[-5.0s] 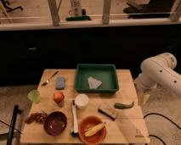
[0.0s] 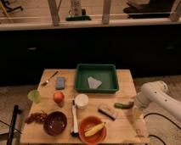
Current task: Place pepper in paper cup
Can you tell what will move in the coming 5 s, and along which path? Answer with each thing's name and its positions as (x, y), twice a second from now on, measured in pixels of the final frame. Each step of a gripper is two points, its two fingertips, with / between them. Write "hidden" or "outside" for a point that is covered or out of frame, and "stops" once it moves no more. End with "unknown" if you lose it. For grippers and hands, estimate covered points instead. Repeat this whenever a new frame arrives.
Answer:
green pepper: (124, 106) (124, 106) (123, 105) (123, 104) (122, 104) (122, 103) (121, 102) (117, 101) (111, 101) (106, 100) (101, 100)
robot's right gripper: (135, 119)/(133, 101) (134, 119)/(131, 101) (130, 120)/(125, 102) (128, 115)/(125, 106) (127, 108)/(127, 107) (128, 105)/(128, 103) (126, 103)/(125, 102) (123, 103)/(123, 102) (117, 103)/(117, 102) (110, 103)/(110, 102) (104, 101)/(104, 100)

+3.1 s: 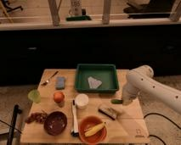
green pepper: (121, 102) (116, 101) (110, 101) (105, 100) (100, 100) (97, 99) (94, 98) (91, 98) (88, 97) (86, 97) (84, 97)
robot's right gripper: (124, 103)/(124, 102) (122, 103)/(121, 102) (116, 104)/(116, 102) (109, 103)/(108, 102) (104, 101)/(103, 99) (99, 98)/(98, 97) (95, 96)/(95, 95) (91, 96)/(91, 95) (90, 97)/(90, 96) (89, 98)/(89, 97) (88, 98)/(87, 97)

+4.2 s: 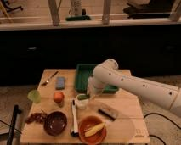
green pepper: (87, 96) (86, 97) (83, 98) (81, 98) (80, 99) (79, 99) (80, 99) (81, 100) (83, 100) stops
robot's right gripper: (90, 97)/(89, 96) (89, 98)/(88, 97) (87, 98)/(87, 97) (85, 98)/(85, 97) (84, 99)/(83, 98) (83, 98)/(82, 98) (87, 101)/(78, 94) (91, 103)/(75, 91) (91, 103)/(75, 91) stops

